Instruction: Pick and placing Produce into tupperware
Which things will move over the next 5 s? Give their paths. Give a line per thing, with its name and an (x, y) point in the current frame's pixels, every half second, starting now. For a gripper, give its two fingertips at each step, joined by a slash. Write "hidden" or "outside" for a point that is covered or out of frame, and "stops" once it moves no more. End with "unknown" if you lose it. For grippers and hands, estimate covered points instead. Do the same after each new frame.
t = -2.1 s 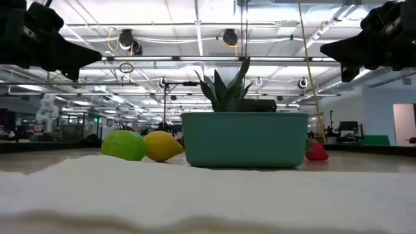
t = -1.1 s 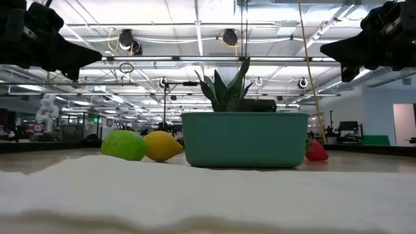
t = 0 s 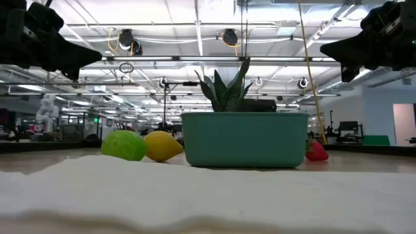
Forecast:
robot's left gripper: (101, 57)/(100, 56) (101, 57)/(100, 56) (101, 57)/(100, 56) (101, 57)/(100, 56) (101, 57)/(100, 56) (101, 57)/(100, 56) (102, 49)/(100, 47) (101, 44)/(100, 42) (103, 48)/(102, 46) (102, 38)/(101, 36) (103, 40)/(102, 38)
robot's right gripper: (321, 53)/(321, 53) (321, 53)/(321, 53) (321, 53)/(321, 53) (321, 53)/(321, 53) (321, 53)/(321, 53) (321, 53)/(321, 53) (321, 52)/(321, 52) (322, 41)/(322, 41) (321, 45)/(321, 45) stops

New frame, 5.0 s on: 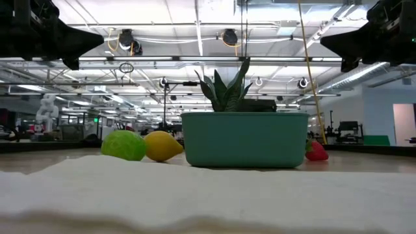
robot's left gripper: (103, 40)/(102, 38) (103, 40)/(102, 38) (100, 25)/(100, 25) (109, 7)/(109, 7) (132, 9)/(132, 8) (145, 32)/(145, 31) (162, 40)/(162, 39) (164, 57)/(164, 56) (166, 58)/(167, 56) (171, 88)/(171, 86) (172, 66)/(172, 64)

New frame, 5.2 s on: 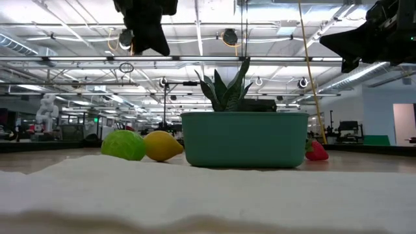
robot's left gripper: (170, 56)/(170, 54) (162, 75)/(162, 74) (166, 76)/(165, 74) (170, 76)/(169, 74) (173, 78)/(172, 77) (180, 75)/(180, 74) (180, 89)/(179, 85) (172, 92)/(169, 79) (170, 101)/(163, 90) (173, 122)/(165, 115) (171, 130)/(162, 124)

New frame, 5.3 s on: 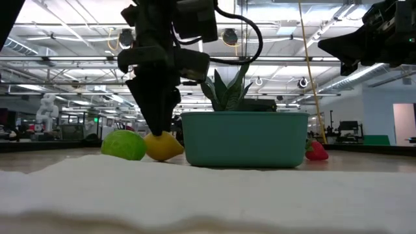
yellow lemon: (162, 146) (162, 146) (162, 146) (162, 146) (159, 146) (163, 119) (161, 91) (160, 69) (174, 61) (197, 62) (220, 64)
robot's left gripper: (168, 140)/(159, 136) (170, 151)/(160, 149) (169, 151)/(159, 149) (168, 151)/(160, 149) (164, 150)/(156, 149) (169, 123)/(160, 121) (166, 95)/(160, 91) (164, 65)/(160, 58) (172, 73)/(170, 64) (191, 73)/(188, 60) (223, 72)/(221, 58)

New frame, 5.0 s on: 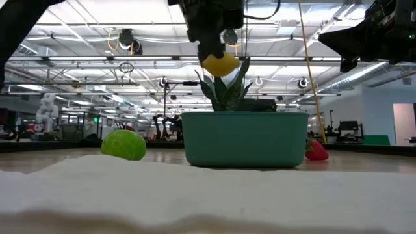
yellow lemon: (220, 64) (229, 74) (232, 72) (233, 90) (241, 102) (237, 115) (229, 124) hidden hidden hidden hidden
robot's left gripper: (223, 72)/(221, 58) (231, 81)/(225, 68) (241, 72)/(232, 59) (237, 102)/(226, 89) (252, 108)/(245, 96) (241, 123)/(232, 112) (235, 130)/(225, 121) (234, 133)/(222, 128) (232, 137)/(221, 133) (227, 147)/(214, 144) (227, 147)/(215, 143)

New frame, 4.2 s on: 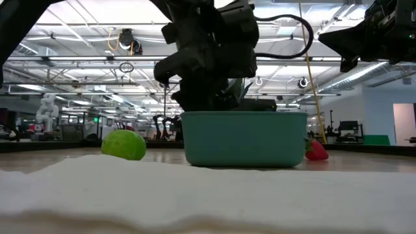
robot's left gripper: (226, 146)/(214, 142) (227, 147)/(215, 144) (227, 147)/(215, 143) (231, 145)/(215, 141) (238, 109)/(225, 102) (221, 112)/(221, 112) (207, 39)/(207, 39) (188, 19)/(188, 19) (164, 10)/(164, 10) (142, 45)/(142, 45) (122, 50)/(122, 50)
robot's right gripper: (319, 42)/(319, 42) (319, 41)/(319, 41) (319, 41)/(319, 41) (319, 41)/(319, 41) (319, 41)/(319, 41) (319, 41)/(319, 41) (319, 41)/(319, 41) (319, 41)/(319, 41) (319, 43)/(319, 43) (318, 47)/(318, 47) (318, 52)/(318, 52)

